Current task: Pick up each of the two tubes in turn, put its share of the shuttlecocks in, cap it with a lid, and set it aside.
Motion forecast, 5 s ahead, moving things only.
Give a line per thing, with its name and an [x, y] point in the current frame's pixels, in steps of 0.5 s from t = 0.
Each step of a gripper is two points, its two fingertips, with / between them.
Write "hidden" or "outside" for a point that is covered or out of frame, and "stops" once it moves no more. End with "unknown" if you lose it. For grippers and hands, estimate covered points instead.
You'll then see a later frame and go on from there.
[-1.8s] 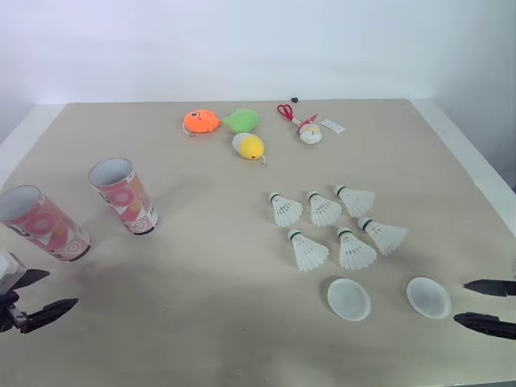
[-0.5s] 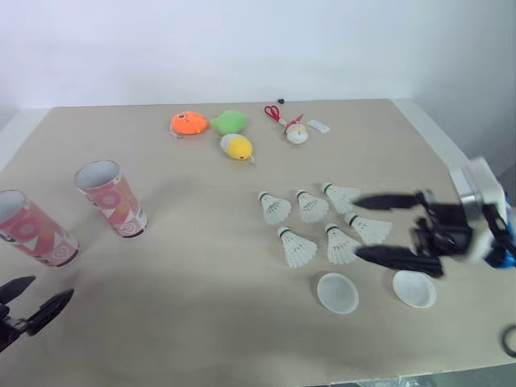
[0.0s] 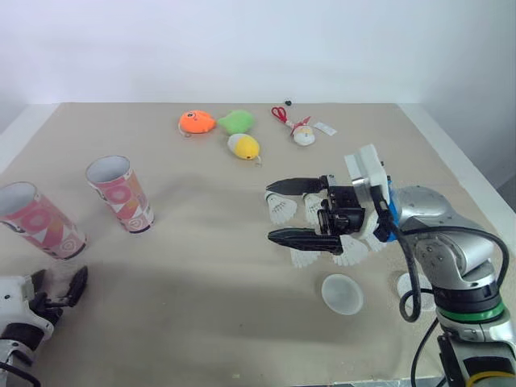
pink patterned tube: [43, 223] [39, 224] [34, 221] [68, 236] [102, 250] [127, 264] [132, 264] [139, 267] [149, 270] [155, 269] [166, 254]
white shuttlecock: [302, 248] [293, 244] [292, 244] [289, 245] [286, 245] [282, 244] [280, 243] [280, 243] [273, 238] [262, 230] [227, 222]
white shuttlecock: [280, 207] [272, 206] [271, 206] [268, 206] [264, 206] [260, 206] stops
white shuttlecock: [347, 246] [339, 242] [337, 242] [334, 242] [331, 241] [326, 240] [324, 239] [323, 239] [324, 239] [324, 239] hidden
round white lid: [342, 294] [334, 289] [333, 289] [330, 289] [328, 289] [323, 288] [320, 287] stops
left gripper: [44, 270]/[86, 266] [31, 244]/[80, 238] [29, 235]/[79, 230] [55, 243]/[86, 255] [80, 252]/[93, 279] [102, 263]/[108, 298] [108, 264]/[114, 299] [115, 268]/[122, 303] [125, 272]/[131, 306] [131, 269]/[137, 304] [146, 252]/[152, 285]
right gripper: [266, 188]/[268, 236] [258, 194]/[259, 240] [252, 196]/[252, 241] [269, 222]/[261, 261] [286, 248]/[270, 281] [289, 250]/[266, 277] [285, 242]/[258, 265] [284, 241]/[254, 261] [279, 240]/[256, 253] [271, 238]/[260, 241] [239, 228]/[232, 235]

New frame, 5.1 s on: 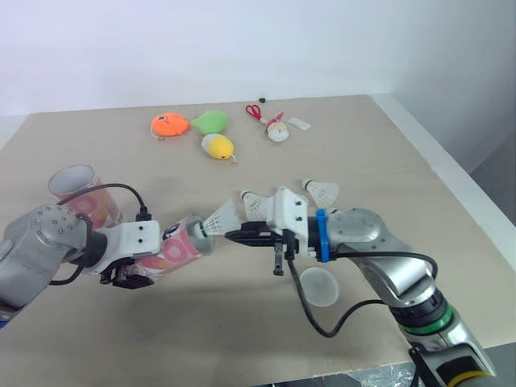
white shuttlecock: [219, 222] [196, 237] hidden hidden hidden hidden hidden hidden hidden hidden hidden
white shuttlecock: [256, 206] [255, 206] [248, 206] [249, 206] [240, 201] [250, 201] [213, 226] [193, 239] hidden hidden hidden
right gripper: [232, 227]/[225, 235] [210, 220]/[206, 257] [255, 214]/[233, 242] [246, 205]/[218, 222] [245, 206]/[234, 211] [260, 208]/[250, 215] [230, 226]/[221, 243] [233, 226]/[226, 266] [308, 226]/[283, 257] [318, 233]/[289, 250] [329, 238]/[293, 243]

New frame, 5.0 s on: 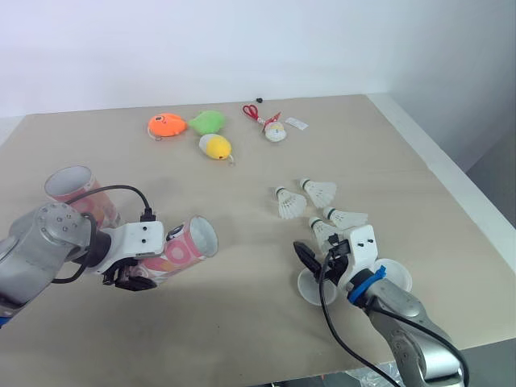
pink patterned tube: [171, 252] [171, 252] [171, 252] [176, 249] [177, 247] [177, 247] [176, 247] [187, 237] [225, 202] [229, 217] [232, 229]
white shuttlecock: [326, 235] [321, 235] [302, 230] [239, 220] [202, 233] hidden hidden [206, 223] [232, 187] [231, 202] [230, 214]
left gripper: [152, 252]/[157, 285] [152, 252]/[158, 285] [152, 252]/[157, 285] [156, 248]/[161, 281] [156, 248]/[161, 281] [156, 248]/[161, 282] [156, 248]/[162, 282] [169, 239]/[178, 271] [206, 213]/[228, 237] [214, 227]/[242, 248] [219, 239]/[254, 256]
right gripper: [329, 238]/[293, 243] [321, 241]/[302, 243] [302, 239]/[293, 241] [253, 223]/[239, 235] [206, 230]/[209, 261] [191, 237]/[194, 250] [179, 241]/[182, 246] [221, 224]/[224, 237] [290, 210]/[294, 253] [296, 237]/[298, 268] [302, 262]/[303, 277]

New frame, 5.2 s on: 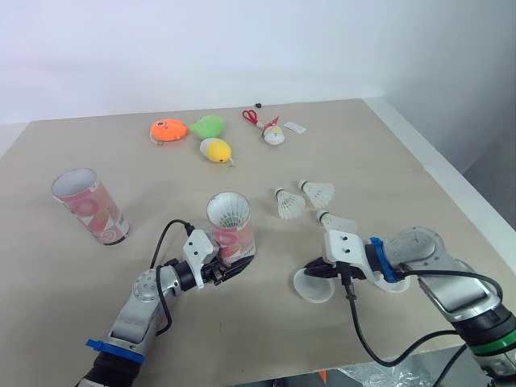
round white lid: [314, 285] [265, 225] [234, 196] [229, 204] [231, 206] [232, 206] [229, 207] [226, 208] stops
right gripper: [304, 267]/[304, 273] [256, 201]/[255, 208] [225, 172]/[224, 179] [220, 183]/[219, 189] [222, 186]/[222, 192] [222, 187]/[222, 193] [218, 189]/[218, 195] [215, 190]/[215, 197] [214, 192]/[214, 199] [212, 195]/[213, 200] [210, 196]/[212, 201]

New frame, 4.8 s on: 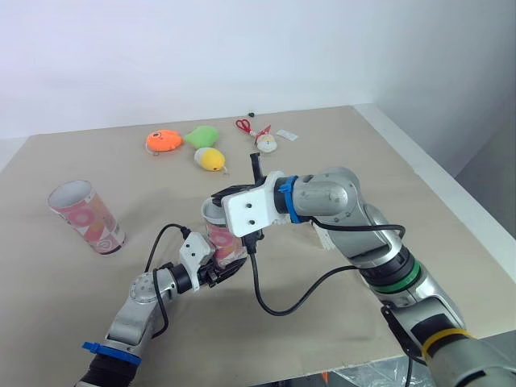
pink patterned tube: [226, 233] [224, 233] [220, 230] [221, 230] [227, 227] [230, 225] stops
round white lid: [224, 211] [223, 211] [219, 208] [220, 208] [215, 204] [220, 192] [229, 190] [231, 192] [229, 198] [233, 198] [233, 200]
left gripper: [213, 241]/[247, 258] [212, 240]/[245, 257] [208, 239]/[242, 256] [209, 239]/[243, 256] [214, 236]/[248, 253] [217, 234]/[252, 250] stops
right gripper: [211, 196]/[213, 202] [209, 195]/[210, 201] [205, 193]/[207, 199] [206, 193]/[208, 199] [202, 185]/[202, 191] [208, 171]/[208, 177] [215, 169]/[215, 176] [215, 171]/[216, 177] [213, 178]/[214, 184] [218, 178]/[219, 184] [219, 180]/[219, 187]

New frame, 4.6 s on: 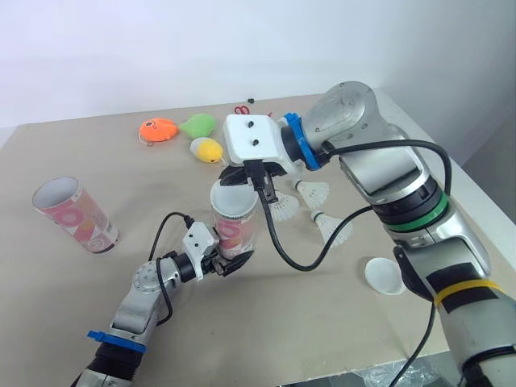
round white lid: [235, 198] [233, 200] [231, 202] [230, 204] [230, 204] [230, 204] [230, 203] [230, 203] [230, 203] [229, 203] [225, 204]
right gripper: [219, 177]/[220, 184] [218, 181]/[219, 187] [217, 184]/[218, 191] [217, 187]/[218, 193] [216, 187]/[217, 194] [217, 188]/[219, 194] [221, 187]/[223, 193] [226, 186]/[227, 192] [222, 191]/[223, 197] [212, 202]/[214, 207] [204, 207]/[207, 212]

